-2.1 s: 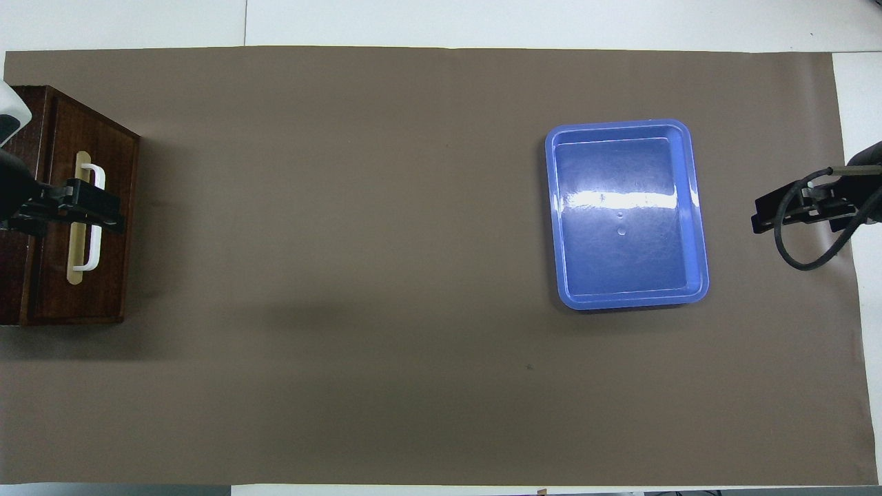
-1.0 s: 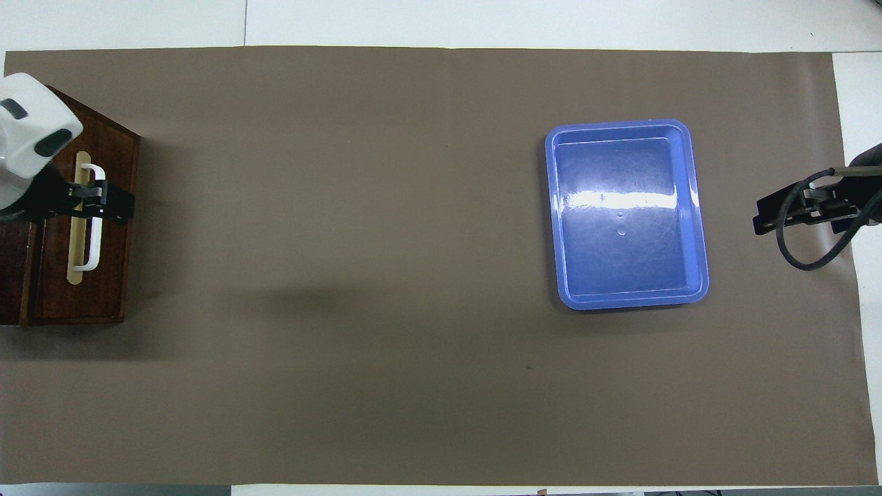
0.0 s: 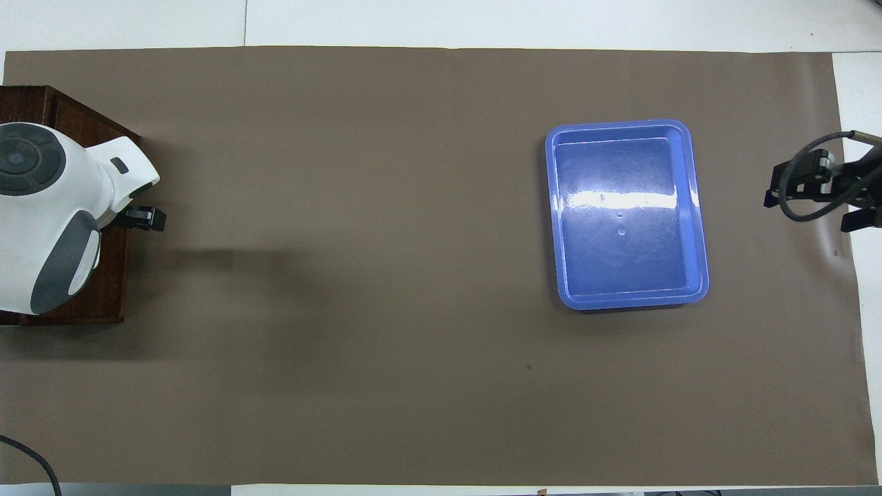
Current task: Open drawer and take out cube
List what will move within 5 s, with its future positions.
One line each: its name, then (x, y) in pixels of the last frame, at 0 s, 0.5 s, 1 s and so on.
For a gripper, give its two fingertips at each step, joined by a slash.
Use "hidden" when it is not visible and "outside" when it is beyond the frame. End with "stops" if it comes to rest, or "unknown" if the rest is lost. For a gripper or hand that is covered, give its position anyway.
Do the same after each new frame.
wooden drawer with white handle: (50, 211) (52, 211) (75, 211) (87, 211) (98, 211) stops
robot's left gripper: (142, 222)/(76, 212) (157, 216)/(95, 209) (204, 207)/(143, 204) (220, 206)/(161, 204) (232, 206)/(174, 206) (236, 207)/(178, 207) (232, 195)/(170, 200) (149, 167)/(87, 198) (71, 176)/(47, 235) (72, 206)/(65, 264) (85, 220)/(83, 277)
robot's right gripper: (842, 222)/(770, 199) (736, 208)/(685, 162) (646, 223)/(616, 165) (597, 206)/(588, 143) (550, 197)/(542, 139) (531, 203)/(522, 148) stops

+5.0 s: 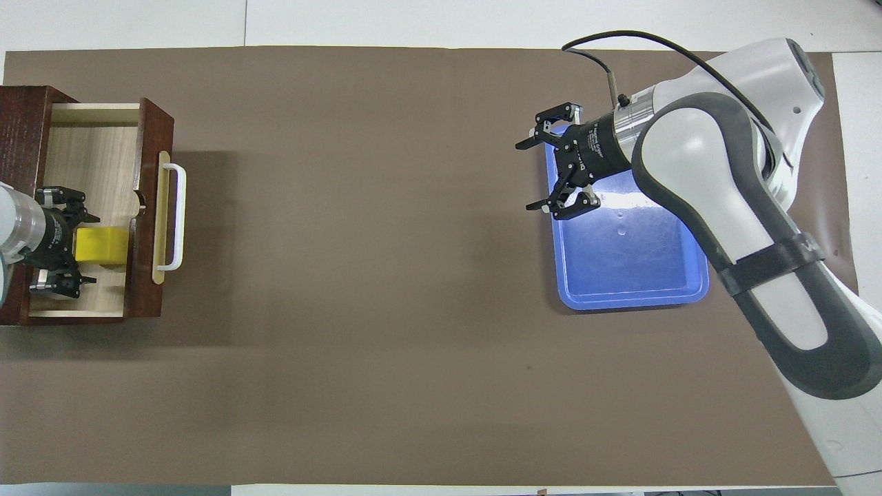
yellow cube: (102, 247) (101, 244) (101, 226) (155, 200) (284, 211) (345, 196) stops
robot's left gripper: (86, 220)/(83, 277) (92, 221)/(94, 270) (82, 211)/(86, 245) (139, 183)/(145, 221) (276, 207)/(285, 243) (324, 186)/(336, 217) stops
robot's right gripper: (529, 204)/(519, 149) (529, 205)/(519, 149) (531, 207)/(520, 152) (530, 205)/(520, 150) (530, 205)/(520, 150) (530, 207)/(520, 153) (496, 216)/(482, 160) (461, 228)/(444, 174) (430, 226)/(414, 172) (393, 232)/(378, 176) (392, 230)/(378, 174)

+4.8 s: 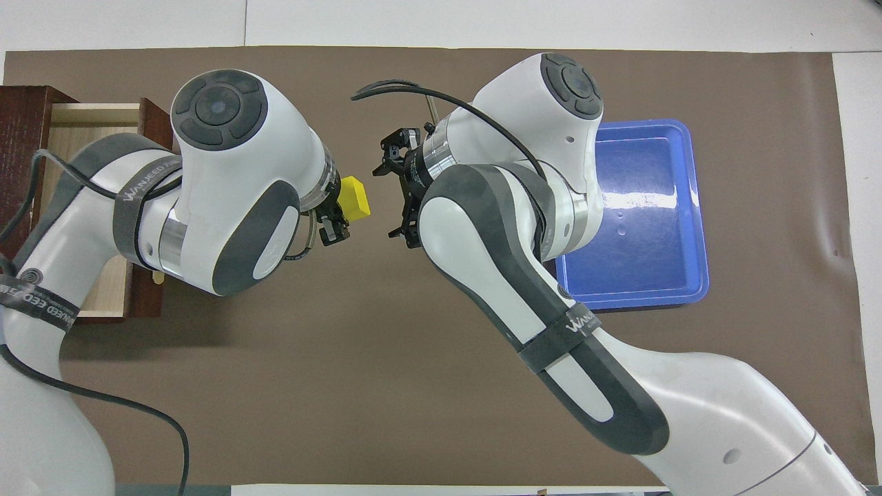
robot's left gripper: (328, 189)/(339, 221) (328, 189)/(340, 221) (328, 190)/(339, 221) (329, 191)/(340, 222) (341, 195)/(351, 227) (340, 195)/(351, 227) (340, 194)/(350, 226) (336, 189)/(347, 221) (336, 189)/(347, 221) (330, 178)/(347, 232) (261, 172)/(275, 225)
robot's right gripper: (393, 230)/(378, 174) (384, 232)/(370, 176) (372, 228)/(357, 175) (371, 224)/(357, 171) (370, 224)/(356, 171) (375, 220)/(362, 166) (375, 219)/(362, 168) (371, 215)/(363, 182) stops

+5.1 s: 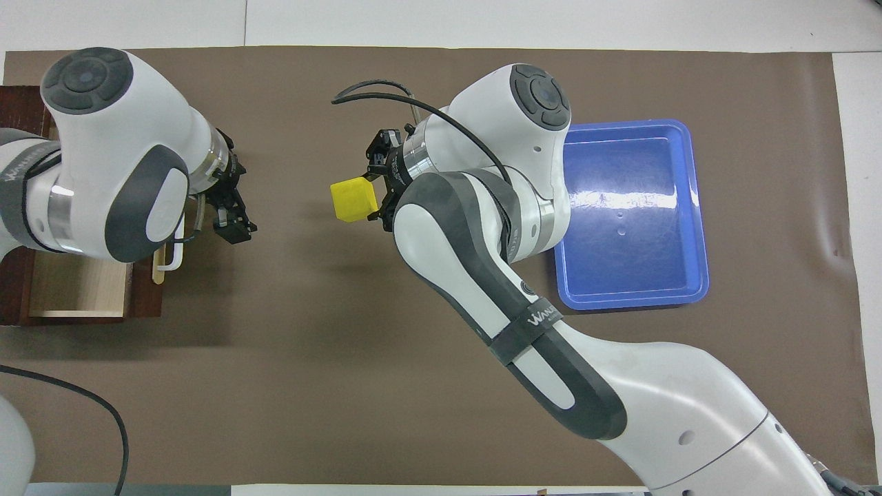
wooden drawer with white handle: (103, 211) (103, 211) (66, 211) (49, 211) stops
yellow cube: (354, 200) (366, 189) (407, 170) (553, 166) (612, 181) (628, 197) (628, 211) (622, 218) stops
robot's left gripper: (242, 172)/(254, 225) (178, 177)/(182, 230) (110, 175)/(108, 229) (67, 177)/(63, 233) (85, 181)/(56, 238) (108, 221)/(42, 259) (127, 243)/(57, 264) (130, 242)/(59, 250) (128, 228)/(56, 234) (129, 227)/(57, 233) (136, 225)/(64, 229)
robot's right gripper: (372, 213)/(364, 181) (383, 205)/(376, 173) (418, 185)/(410, 152) (577, 168)/(559, 140) (642, 197)/(624, 175) (634, 205)/(624, 177) (636, 224)/(630, 196) (626, 233)/(620, 205) (630, 234)/(627, 207) (639, 240)/(635, 199) (665, 224)/(660, 173)

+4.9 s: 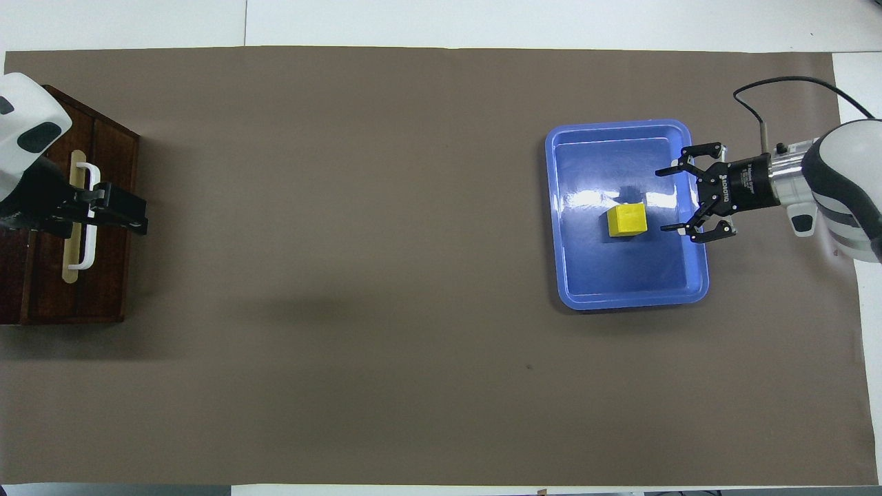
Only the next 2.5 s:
robot's right gripper: (659, 227)/(654, 176) (707, 218)/(686, 161) (773, 212)/(720, 168) (809, 218)/(739, 203) (822, 214)/(748, 209) (822, 221)/(748, 218)

